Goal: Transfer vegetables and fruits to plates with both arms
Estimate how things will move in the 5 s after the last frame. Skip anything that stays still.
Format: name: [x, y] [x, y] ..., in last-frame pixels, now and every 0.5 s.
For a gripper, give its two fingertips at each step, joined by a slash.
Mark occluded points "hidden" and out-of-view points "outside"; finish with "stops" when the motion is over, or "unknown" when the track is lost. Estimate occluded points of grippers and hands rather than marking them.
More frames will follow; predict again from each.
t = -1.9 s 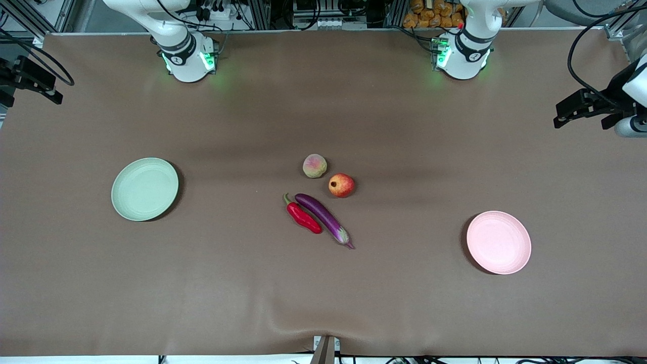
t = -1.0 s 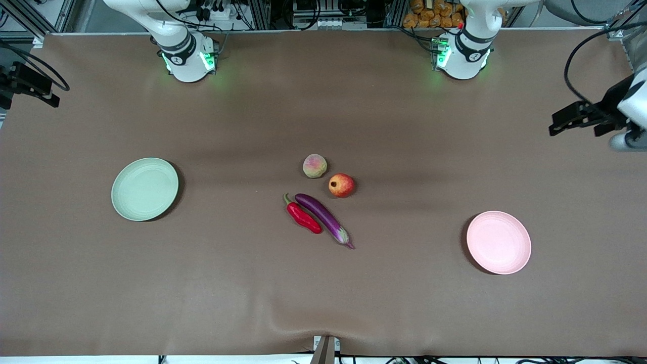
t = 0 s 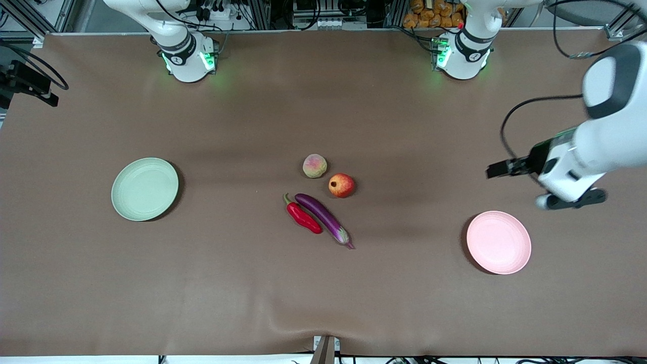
purple eggplant: [323, 217] [323, 217] [323, 217] [323, 217] [323, 217] [323, 217] [323, 217] [325, 217] [330, 216] [356, 218] [413, 224]
robot's left gripper: [490, 174]/[523, 170] [426, 207]/[455, 195] [373, 243]/[395, 225] [345, 245]/[364, 226] [335, 244]/[351, 225] [328, 239]/[345, 221] [325, 235]/[342, 218] [327, 230]/[336, 221] [327, 235]/[335, 228] [355, 230]/[363, 222] [429, 245]/[438, 237]
robot's right gripper: [11, 105]/[56, 102] [11, 105]/[56, 102] [12, 105]/[57, 102] [14, 105]/[59, 102] [15, 105]/[60, 102] [14, 104]/[59, 102] [14, 104]/[58, 102] [13, 104]/[58, 102] [13, 104]/[58, 102] [17, 108]/[61, 105] [58, 148]/[97, 145]

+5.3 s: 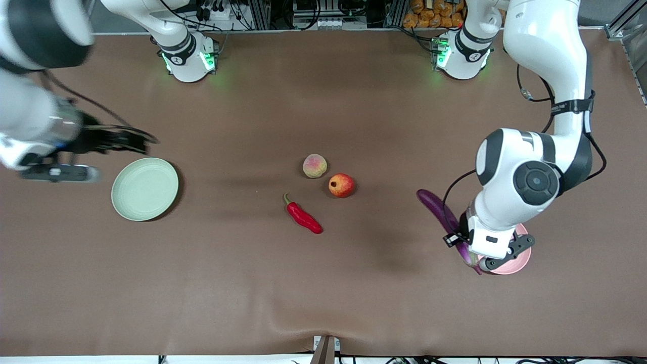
purple eggplant: [448, 227] [491, 227] [509, 239] [513, 240] [516, 242] stops
pink-green peach: [314, 166] [314, 166] [314, 166] [314, 166] [314, 166] [314, 166] [301, 158] [211, 163] [140, 173] [133, 179] [137, 179]
robot's left gripper: [450, 243]/[460, 237] [488, 241]/[499, 239] [503, 252]/[514, 253] [510, 255]/[521, 256] [507, 255]/[524, 257] [501, 256]/[532, 259] [504, 255]/[536, 258] [479, 250]/[512, 249] [402, 236]/[431, 228] [355, 237]/[380, 224] [313, 236]/[336, 224]
robot's right gripper: [105, 150]/[142, 150] [207, 148]/[239, 158] [265, 152]/[291, 166] [290, 157]/[312, 173] [301, 160]/[319, 177] [305, 161]/[319, 175] [290, 154]/[305, 168] [187, 156]/[209, 166] [124, 184]/[145, 186] [115, 183]/[135, 182] [125, 180]/[145, 179]

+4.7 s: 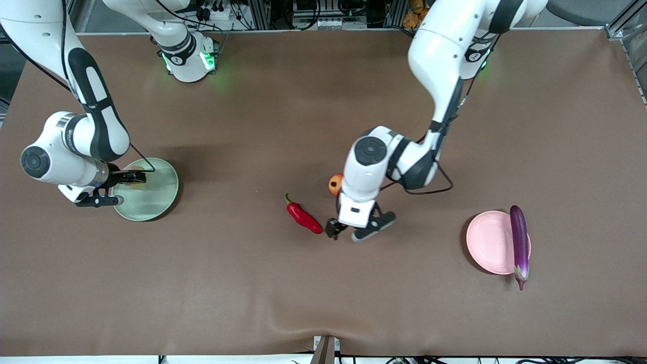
red chili pepper: [302, 216] [302, 216] [302, 216] [302, 216] [302, 218] [318, 225] [347, 238] [394, 250] [457, 246] [498, 238] [491, 241]
robot's left gripper: [335, 238]/[359, 224] [303, 235]/[324, 224] [291, 229]/[310, 215] [292, 226]/[309, 213] [295, 225]/[305, 217] [290, 228]/[298, 223] [318, 245]/[326, 238] [385, 257]/[394, 248] [449, 252]/[459, 246] [491, 241]/[503, 239] [484, 244]/[496, 243]
robot's right gripper: [123, 181]/[142, 180] [125, 180]/[148, 179] [117, 180]/[143, 179] [128, 169]/[156, 176] [135, 136]/[165, 147] [154, 121]/[186, 135] [201, 133]/[230, 151] [262, 154]/[286, 175] [305, 170]/[324, 192] [325, 171]/[340, 192] [331, 171]/[345, 193]

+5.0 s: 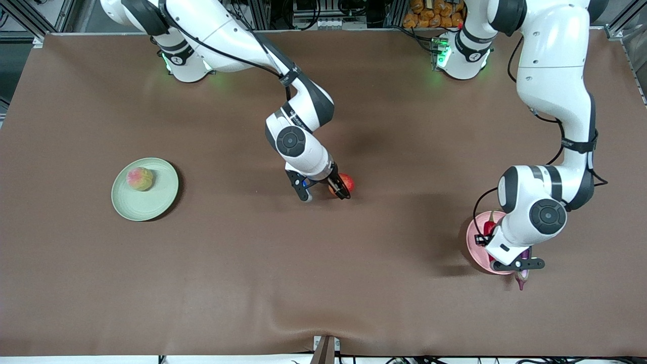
red pomegranate: [342, 185] [340, 186] [289, 176] [200, 170] [153, 189] [149, 190] [153, 190] stops
robot's left gripper: [484, 244]/[495, 243] [477, 244]/[500, 242] [492, 248]/[524, 245] [539, 211]/[576, 208] [532, 165]/[572, 166] [543, 135]/[586, 136] [549, 128]/[594, 128] [550, 124]/[596, 124] stops
robot's right gripper: [331, 172]/[345, 193] [334, 177]/[344, 194] [283, 168]/[300, 184] [185, 162]/[207, 175] [140, 187]/[161, 193] [140, 189]/[160, 191] [144, 189]/[163, 191] [133, 189]/[158, 191] [78, 190]/[111, 188] [30, 147]/[72, 142] [20, 124]/[65, 117]

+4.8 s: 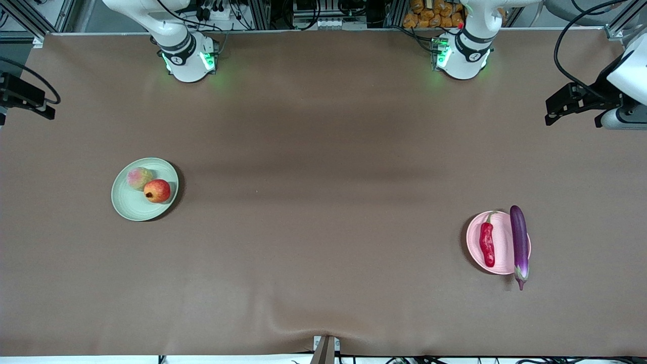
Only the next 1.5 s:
robot's right gripper: [7, 121]/[54, 116] [31, 123]/[75, 116] [36, 121]/[79, 115] [46, 120]/[88, 113]

